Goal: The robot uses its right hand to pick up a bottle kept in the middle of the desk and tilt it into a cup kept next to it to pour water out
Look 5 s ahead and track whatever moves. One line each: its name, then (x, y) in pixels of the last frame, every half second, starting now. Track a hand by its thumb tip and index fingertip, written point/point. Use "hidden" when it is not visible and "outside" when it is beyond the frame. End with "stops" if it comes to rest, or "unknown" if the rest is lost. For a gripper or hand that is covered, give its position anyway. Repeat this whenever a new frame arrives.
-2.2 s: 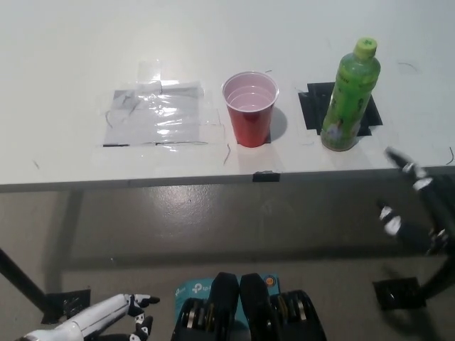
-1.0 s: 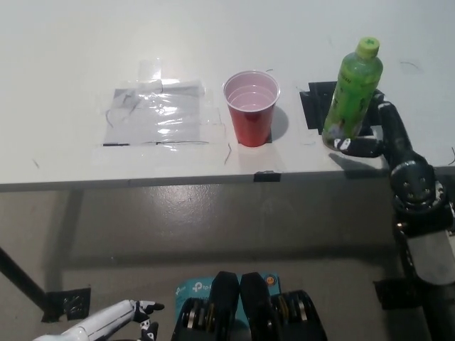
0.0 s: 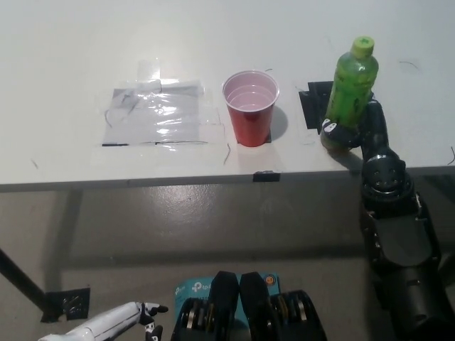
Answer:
green tea bottle: (350, 97) (356, 93) (344, 86) (322, 80) (310, 48) (309, 20) (307, 24) (314, 21) (321, 24) (314, 38) (308, 44)
left robot hand: (160, 325)/(168, 309) (161, 323)/(168, 306) (161, 319)/(169, 302) (161, 317)/(169, 301) (160, 318)/(167, 302) (159, 318)/(167, 302) (157, 314)/(165, 298) (155, 311)/(163, 294) (152, 308)/(160, 292) (151, 308)/(159, 291) (152, 314)/(159, 298)
right robot hand: (323, 121)/(354, 87) (331, 109)/(360, 88) (332, 106)/(346, 78) (325, 103)/(324, 69) (326, 68)/(318, 34) (334, 34)/(321, 4) (337, 28)/(317, 5) (348, 15)/(324, 1) (355, 11)/(328, 3) (346, 23)/(320, 10) (338, 44)/(317, 22)

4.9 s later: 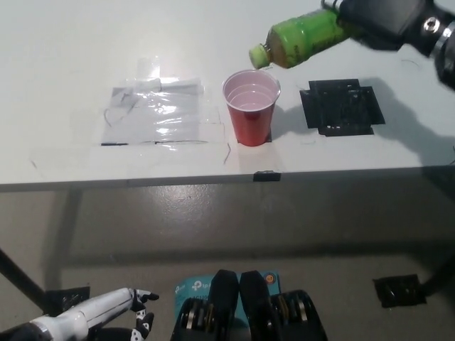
green tea bottle: (311, 36) (295, 78) (303, 90) (312, 96) (313, 96) (318, 97) (321, 96) (327, 97) (330, 103) (336, 101) (348, 104)
left robot hand: (151, 313)/(159, 297) (153, 318)/(161, 302) (156, 327)/(163, 311) (157, 335)/(165, 319) (157, 335)/(164, 319) (156, 335)/(164, 319) (157, 332)/(164, 316) (158, 330)/(165, 314) stops
right robot hand: (343, 30)/(320, 11) (318, 100)/(306, 65) (299, 117)/(314, 85) (295, 119)/(319, 91) (296, 119)/(319, 91) (308, 120)/(326, 87) (306, 117)/(330, 87) (308, 118)/(337, 81) (313, 130)/(345, 77) (315, 133)/(355, 79) (318, 153)/(370, 90)

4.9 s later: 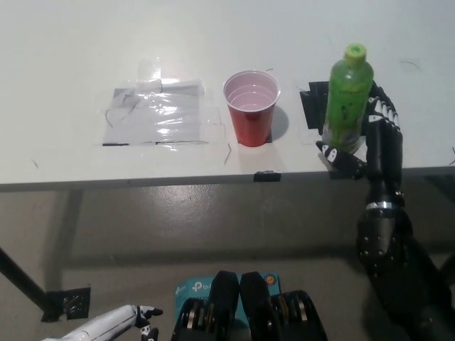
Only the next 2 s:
green tea bottle: (348, 102) (347, 112) stops
left robot hand: (156, 328)/(162, 312) (156, 330)/(164, 313) (154, 325)/(161, 309) (154, 317)/(161, 301) (155, 312)/(161, 296)
right robot hand: (317, 143)/(369, 81) (321, 194)/(374, 126) (330, 245)/(350, 190) (320, 257)/(321, 204) (316, 259)/(313, 209)

